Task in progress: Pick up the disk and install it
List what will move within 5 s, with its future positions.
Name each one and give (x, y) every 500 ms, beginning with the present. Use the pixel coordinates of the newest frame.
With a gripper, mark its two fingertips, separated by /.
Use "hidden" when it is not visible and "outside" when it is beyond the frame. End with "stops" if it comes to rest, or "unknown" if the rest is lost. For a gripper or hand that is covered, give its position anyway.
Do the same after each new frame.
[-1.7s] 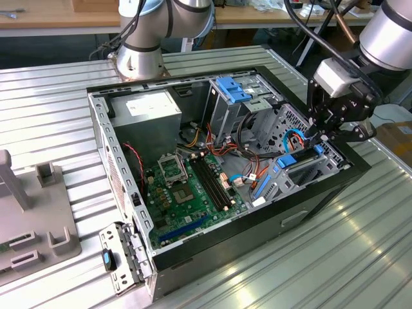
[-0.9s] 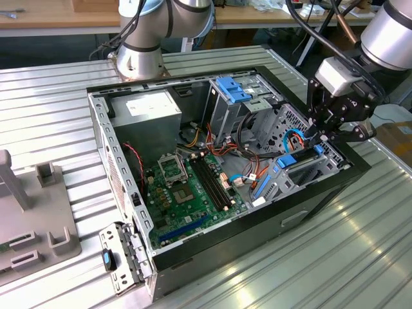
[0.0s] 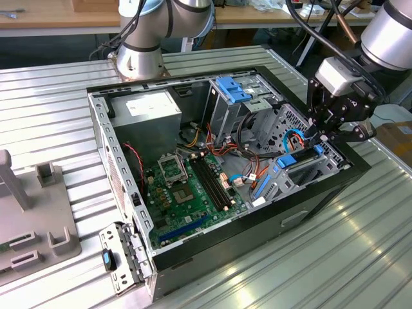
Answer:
robot gripper: (306, 136)/(310, 142) (305, 136)/(309, 142) (304, 136)/(308, 142) (303, 136)/(307, 142) (303, 136)/(306, 142) (303, 135)/(307, 141) (303, 138)/(307, 144) (302, 140)/(306, 146) stops

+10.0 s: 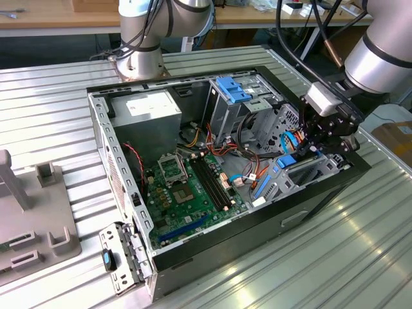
robot gripper: (297, 149)/(301, 154) (299, 145)/(304, 151) (301, 141)/(307, 149) (304, 137)/(310, 146) (306, 133)/(313, 143) (303, 129)/(310, 140) (300, 126)/(307, 137) (296, 124)/(303, 135) (294, 122)/(301, 133) (291, 121)/(298, 132) (288, 119)/(295, 130)

